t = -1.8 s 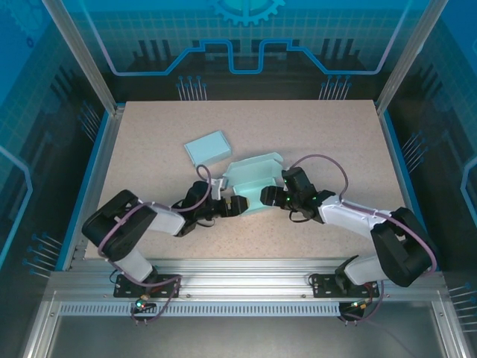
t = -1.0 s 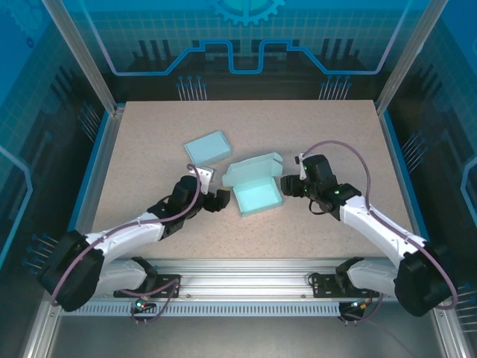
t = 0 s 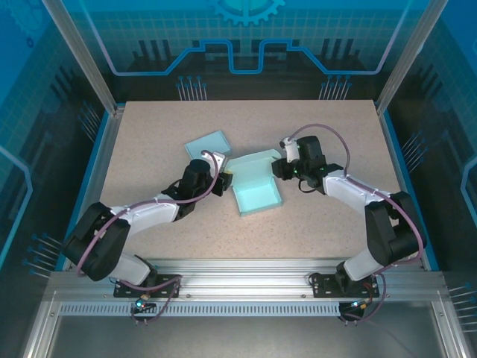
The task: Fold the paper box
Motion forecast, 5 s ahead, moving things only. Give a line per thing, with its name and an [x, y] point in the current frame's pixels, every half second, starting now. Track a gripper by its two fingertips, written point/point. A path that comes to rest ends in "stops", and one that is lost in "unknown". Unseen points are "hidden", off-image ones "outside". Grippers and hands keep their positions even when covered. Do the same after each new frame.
light blue paper box: [254, 182] [251, 182] [248, 182] [248, 180] [248, 175] [247, 172] [245, 176] [241, 180] [242, 181] [249, 178] [256, 172]
robot's left gripper: [219, 169]/[229, 173] [224, 171]/[228, 172] [227, 173]/[230, 173] [228, 170]/[229, 170] [229, 162]/[231, 162] [228, 159]/[231, 159] [228, 163]/[230, 163] [224, 168]/[226, 168] [225, 172]/[227, 172] [231, 170]/[232, 170] [237, 165]/[239, 165]
robot's right gripper: [273, 166]/[279, 164] [267, 167]/[268, 167] [268, 172]/[268, 172] [269, 169]/[269, 168] [268, 164]/[269, 164] [267, 161]/[267, 161] [266, 167]/[267, 167] [262, 173]/[263, 173] [263, 176]/[263, 176] [269, 172]/[269, 172] [274, 162]/[275, 162]

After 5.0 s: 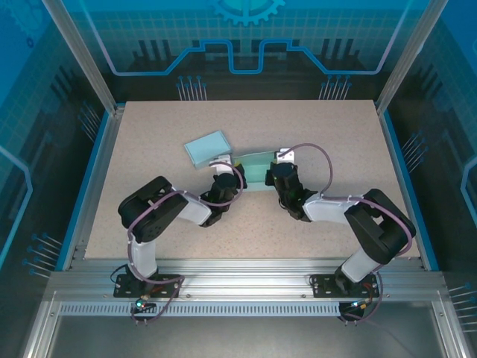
light blue paper box: [256, 172] [256, 179] [250, 186] [251, 188] [251, 189] [251, 190] [250, 191] [247, 193] [243, 195] [239, 194] [237, 194]
robot's left gripper: [237, 165]/[239, 165] [238, 170]/[242, 170] [231, 188]/[243, 189] [219, 206]/[238, 209] [195, 200]/[217, 205] [206, 169]/[232, 174] [222, 178]/[240, 183] [226, 187]/[238, 189] [220, 188]/[228, 188] [218, 186]/[220, 185] [216, 184]/[218, 183]
robot's right gripper: [275, 162]/[275, 162] [276, 173]/[277, 173] [271, 187]/[273, 186] [269, 191]/[277, 190] [269, 201]/[296, 196] [280, 169]/[307, 170] [260, 182]/[281, 182] [262, 194]/[281, 194] [262, 194]/[280, 197] [254, 187]/[268, 192] [246, 188]/[258, 193]

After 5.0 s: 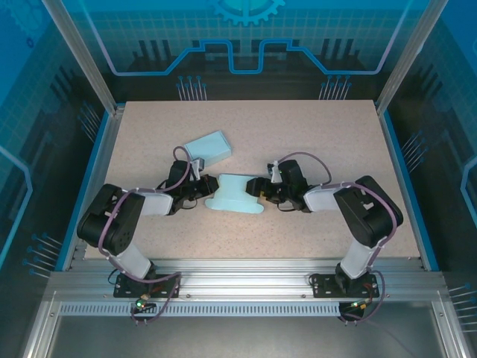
light blue paper box: [237, 194] [239, 191] [249, 188] [257, 192] [258, 194] [258, 195] [257, 196] stops
robot's left gripper: [216, 184]/[218, 183] [212, 185]/[217, 183] [216, 182]/[232, 198] [241, 191]/[251, 218] [240, 186]/[248, 208] [243, 196]/[246, 206] [238, 195]/[239, 206] [244, 193]/[245, 207] [244, 186]/[246, 207] [241, 175]/[245, 198] [217, 177]/[228, 189]
robot's right gripper: [246, 188]/[258, 193] [245, 185]/[252, 188] [262, 181]/[267, 187] [267, 184]/[272, 191] [268, 187]/[273, 194] [269, 187]/[275, 197] [290, 179]/[302, 189] [290, 187]/[304, 188] [279, 194]/[293, 191] [278, 188]/[292, 185] [280, 191]/[293, 186]

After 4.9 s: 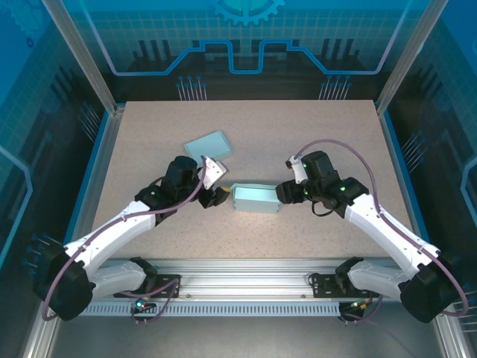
robot's left gripper: [218, 177]/[228, 189] [221, 181]/[232, 191] [228, 181]/[234, 186] [231, 184]/[234, 185] stops
robot's right gripper: [279, 190]/[293, 186] [279, 194]/[291, 189] [278, 195]/[285, 192] [280, 194]/[285, 193] [281, 192]/[282, 192] [281, 191]/[281, 191] stops

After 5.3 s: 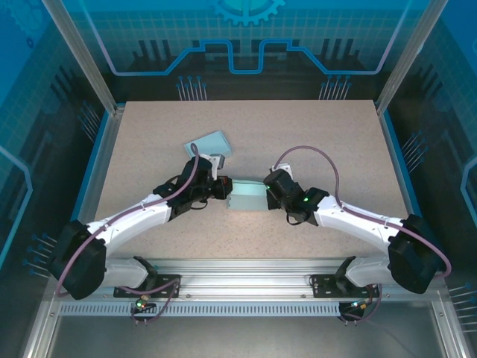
robot's left gripper: [232, 183]/[232, 183] [230, 186]/[230, 186] [231, 187]/[232, 187] [220, 180]/[241, 186] [218, 187]/[236, 186] [226, 191]/[236, 189] [226, 190]/[236, 188] [227, 190]/[237, 187] [227, 190]/[237, 188] [222, 193]/[234, 191] [219, 197]/[232, 194]
robot's right gripper: [276, 191]/[277, 191] [275, 190]/[275, 190] [276, 191]/[277, 191] [274, 193]/[275, 193] [274, 193]/[274, 193] [273, 198]/[279, 196] [266, 197]/[288, 195] [270, 191]/[284, 192] [272, 193]/[280, 195] [272, 191]/[277, 192] [272, 191]/[277, 191]

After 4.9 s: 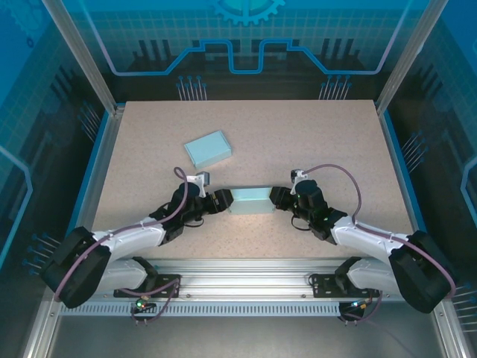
light blue paper box: [252, 201] [252, 201] [255, 195] [257, 199] [258, 199] [259, 197] [261, 194] [262, 190] [261, 181] [260, 173] [259, 169]
robot's left gripper: [218, 197]/[231, 194] [223, 197]/[232, 194] [232, 190]/[233, 189] [233, 189]/[233, 189] [232, 192]/[234, 191] [227, 191]/[233, 189] [196, 188]/[215, 184] [180, 191]/[202, 186] [176, 191]/[199, 186] [172, 191]/[195, 187] [171, 191]/[195, 187]
robot's right gripper: [272, 191]/[277, 191] [273, 191]/[277, 192] [276, 189]/[280, 189] [269, 188]/[293, 191] [256, 186]/[282, 184] [248, 196]/[267, 178] [251, 209]/[262, 186] [256, 195]/[261, 185] [252, 170]/[257, 161] [251, 185]/[261, 167] [249, 180]/[259, 175]

